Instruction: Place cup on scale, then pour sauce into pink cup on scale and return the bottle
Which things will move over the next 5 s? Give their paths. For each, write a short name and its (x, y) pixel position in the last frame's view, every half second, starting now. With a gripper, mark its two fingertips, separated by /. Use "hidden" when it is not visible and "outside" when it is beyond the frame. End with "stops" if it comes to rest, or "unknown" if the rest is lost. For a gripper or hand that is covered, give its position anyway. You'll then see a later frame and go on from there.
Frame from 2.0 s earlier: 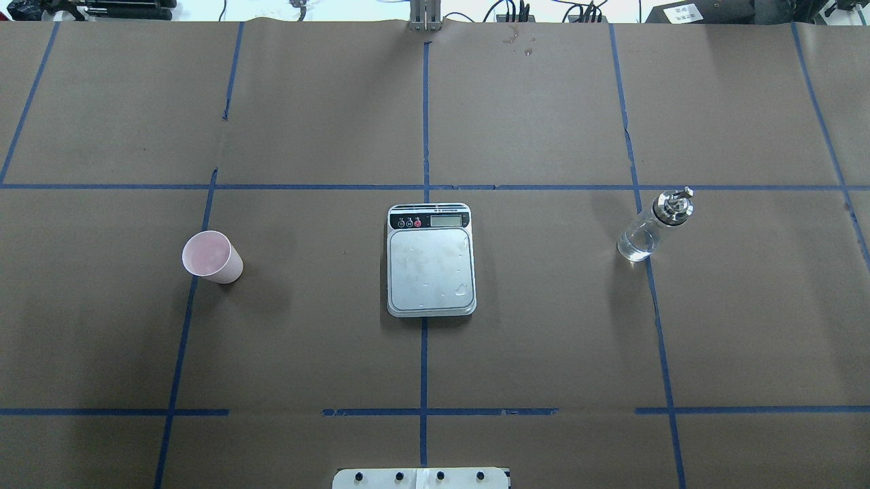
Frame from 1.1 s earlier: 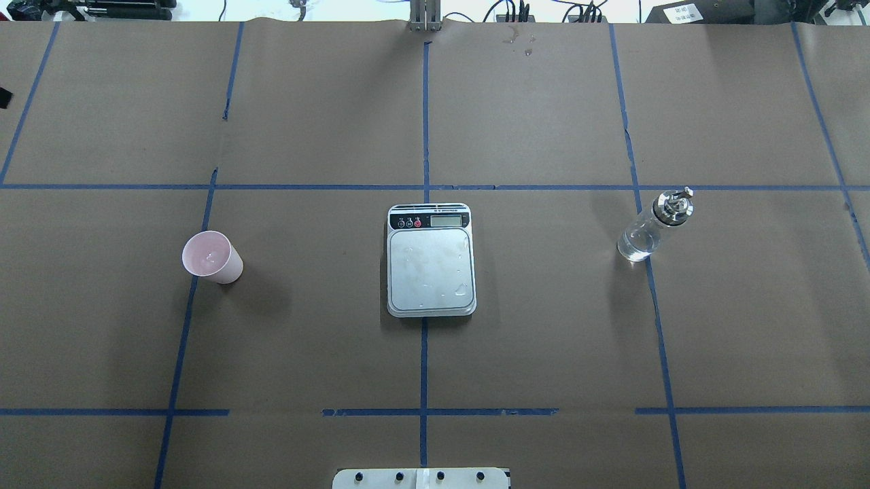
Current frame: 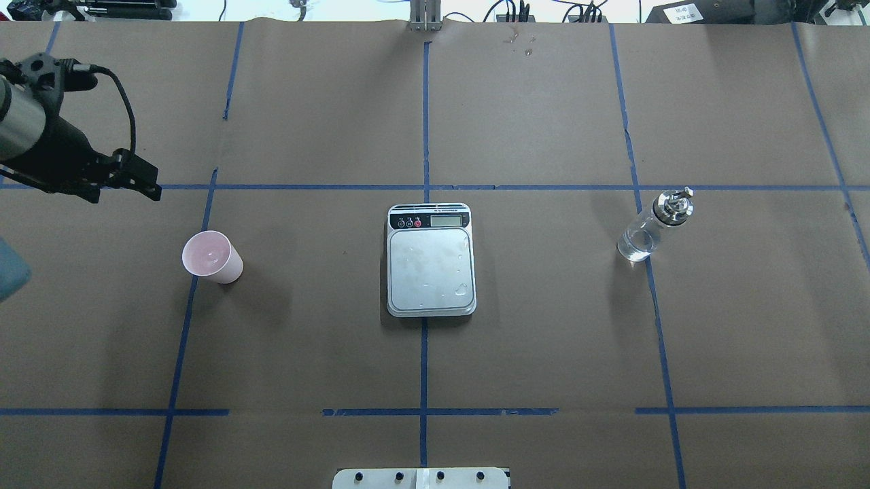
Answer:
pink cup: (212, 257) (212, 257) (212, 257) (212, 257) (212, 257) (212, 257) (215, 254) (216, 251) (232, 239) (294, 227) (342, 232)
robot's left gripper: (115, 214)/(171, 210) (141, 242)/(195, 236) (152, 252)/(205, 247) (159, 258)/(211, 255) (165, 259)/(212, 256) (176, 259)/(214, 257) (197, 259)/(198, 259) (197, 255)/(199, 254) (210, 245)/(213, 245) (271, 225)/(274, 225) (351, 247)/(353, 246)

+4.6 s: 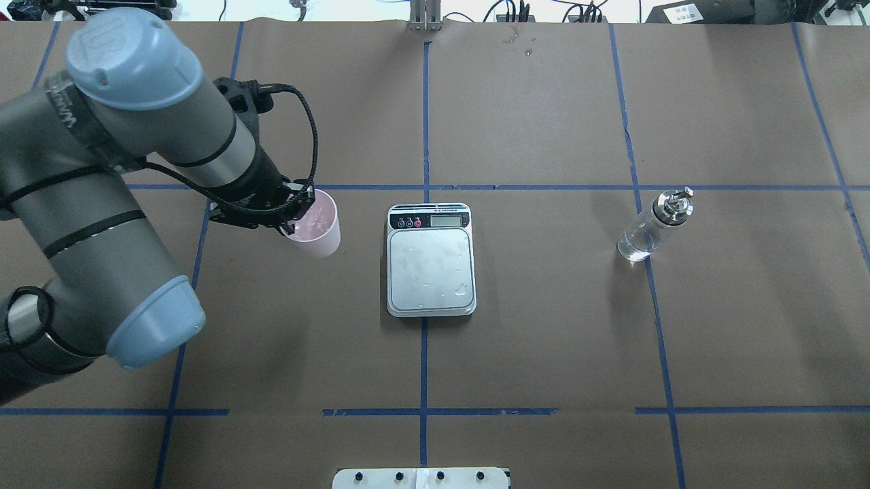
pink cup: (311, 224) (351, 234) (390, 243) (424, 251) stops
robot's left gripper: (286, 228)/(288, 228) (364, 249)/(367, 249) (395, 260)/(397, 259) (405, 258)/(407, 257) (407, 258)/(409, 257) (406, 258)/(408, 257) (412, 255)/(414, 255) (413, 255)/(415, 254) (411, 257)/(413, 256) (399, 260)/(425, 251) (386, 258)/(441, 241)
robot's right gripper: outside outside (862, 151)/outside (829, 181)/outside (800, 212)/(868, 220) (782, 240)/(847, 244) (776, 246)/(842, 248) (776, 248)/(842, 249) (768, 255)/(833, 256) (758, 261)/(823, 261) (745, 267)/(810, 267)

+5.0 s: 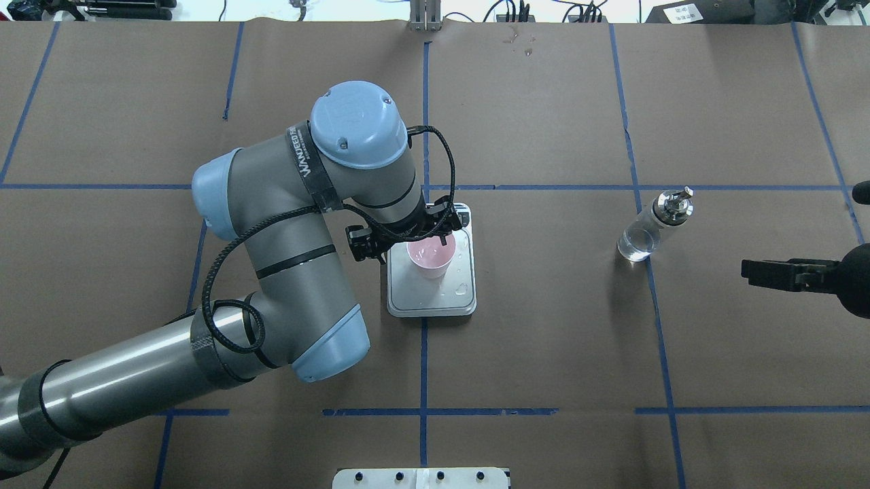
robot's left gripper: (385, 257)/(440, 241) (353, 244)/(413, 231) (315, 244)/(376, 234) (289, 238)/(351, 229) (282, 228)/(343, 219) (279, 224)/(341, 215) (272, 213)/(334, 205) (267, 206)/(329, 199) (231, 186)/(294, 186) (196, 170)/(259, 173) (191, 166)/(255, 169)
robot's right gripper: (743, 268)/(808, 268) (706, 278)/(767, 278) (675, 273)/(731, 272) (640, 257)/(695, 256) (625, 254)/(677, 251) (627, 253)/(681, 250) (623, 254)/(676, 248) (630, 246)/(683, 239) (637, 235)/(690, 228) (626, 231)/(679, 224) (617, 225)/(669, 220)

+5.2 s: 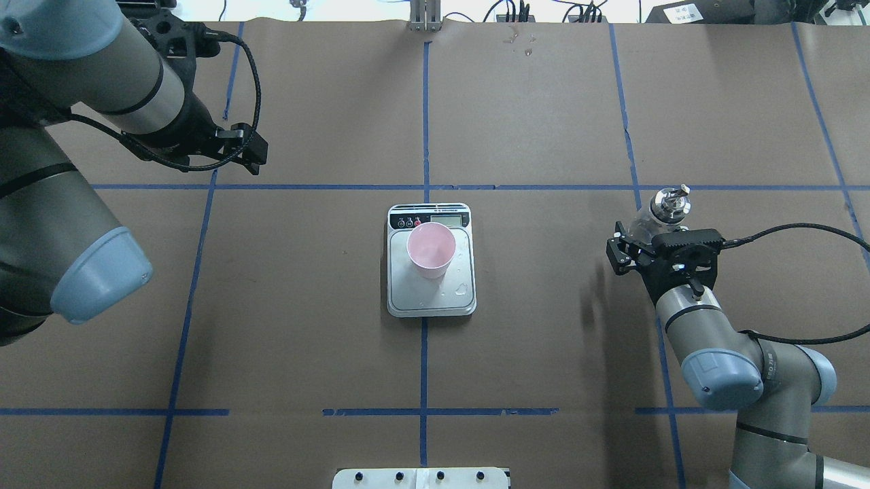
clear glass bottle with metal spout: (650, 227) (643, 220) (635, 209) (628, 197) (622, 188) (615, 183) (596, 193) (566, 210) (552, 198) (544, 185) (544, 180)
robot's left gripper: (191, 166)/(255, 169) (184, 162)/(249, 165) (111, 133)/(180, 146) outside/(68, 151) outside outside outside outside outside stops
robot's right gripper: (617, 224)/(667, 219) (615, 214)/(650, 211) (611, 206)/(647, 199) (604, 191)/(643, 180) (602, 183)/(640, 165) (596, 173)/(635, 152) (583, 190)/(620, 170) (551, 211)/(583, 191) (540, 197)/(566, 177) (538, 182)/(557, 163) (542, 175)/(555, 158)

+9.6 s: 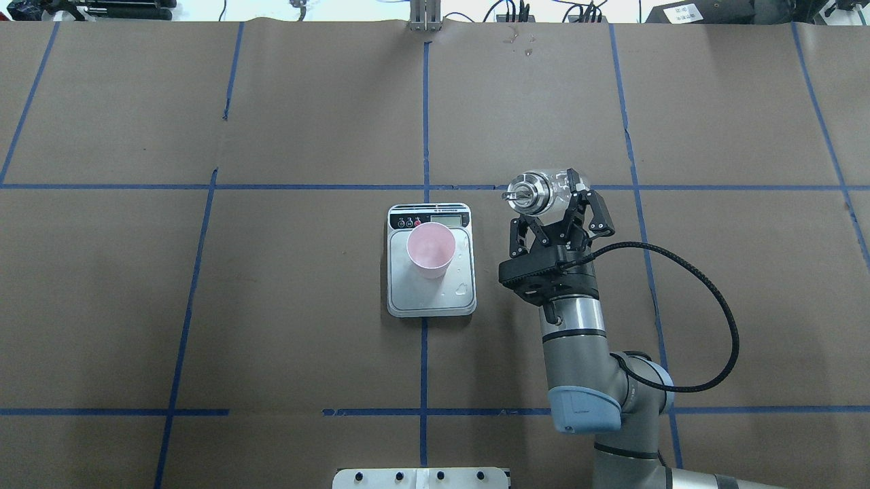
clear glass bottle with metal spout: (551, 194) (551, 179) (574, 160) (603, 154) (634, 160) (649, 167) (663, 175) (671, 186) (676, 199) (670, 212) (669, 220)
robot's right gripper: (531, 186)/(568, 171) (530, 170)/(566, 151) (554, 152)/(589, 130) (580, 150)/(614, 126) (606, 161)/(644, 141) (624, 170)/(663, 157) (640, 181)/(678, 174) (648, 189)/(685, 187) (649, 198)/(686, 197) (642, 211)/(678, 209) (640, 219)/(676, 217)

